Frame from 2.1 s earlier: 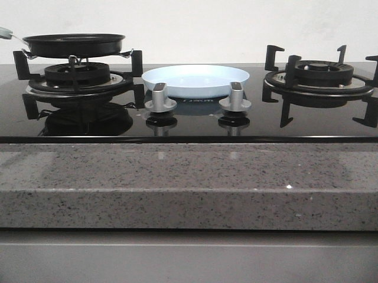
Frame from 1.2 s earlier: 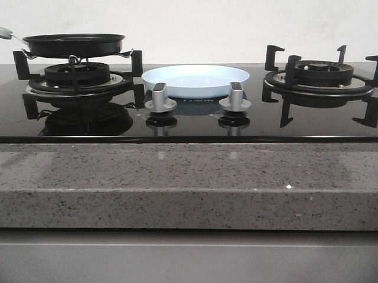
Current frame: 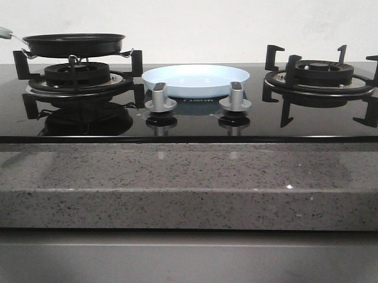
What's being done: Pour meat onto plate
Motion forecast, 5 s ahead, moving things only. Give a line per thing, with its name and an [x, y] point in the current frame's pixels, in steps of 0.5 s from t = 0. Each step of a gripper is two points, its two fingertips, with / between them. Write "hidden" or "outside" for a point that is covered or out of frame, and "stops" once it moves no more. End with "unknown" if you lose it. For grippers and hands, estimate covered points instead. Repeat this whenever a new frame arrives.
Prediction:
light blue plate: [196, 81] [196, 81] [196, 81] [196, 81] [196, 81] [196, 81] [196, 81] [196, 81] [197, 66] [199, 47] [202, 43]
robot's right gripper: outside outside outside outside [266, 29]/[296, 29] [239, 51]/[264, 54] [231, 69]/[254, 71] [227, 74]/[244, 76] [231, 76]/[233, 76] [238, 33]/[239, 33] [254, 16]/[256, 16]

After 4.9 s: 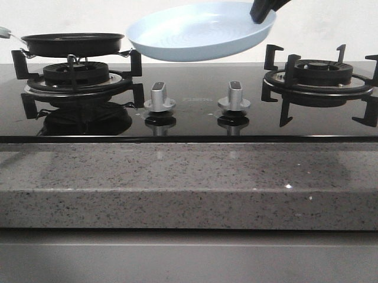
light blue plate: [201, 32] [206, 74] [204, 83] stops
robot's right gripper: [252, 14]/[254, 15] [262, 58]/[264, 58] [258, 60]/[260, 60] stops

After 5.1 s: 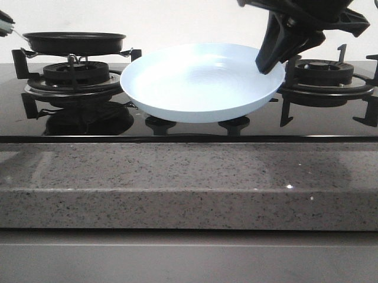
black frying pan: [74, 44] [107, 22] [140, 0] [162, 0] [180, 0] hidden hidden hidden [69, 39] [70, 43] [73, 45]
brown meat pieces: hidden hidden [164, 1] [179, 8] [191, 21] [190, 54] [189, 88] stops

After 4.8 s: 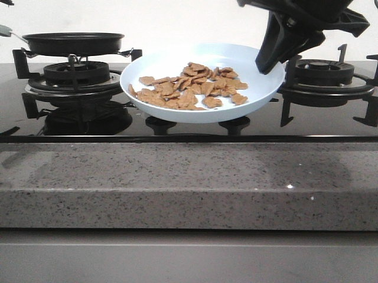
light blue plate: [203, 83] [203, 83] [203, 83] [203, 83] [208, 72] [210, 58] [203, 69] [198, 83] stops
brown meat pieces: [189, 88] [189, 88] [189, 88] [189, 88] [196, 77] [200, 62] [197, 71] [195, 83] stops
robot's right gripper: [258, 60]/[260, 60] [258, 60]/[260, 60] [258, 60]/[260, 60] [258, 60]/[260, 60] [258, 61]/[260, 61] [267, 23]/[269, 24] [241, 61]/[242, 61] [231, 64]/[249, 68] [258, 10]/[281, 15] [369, 14]/outside outside

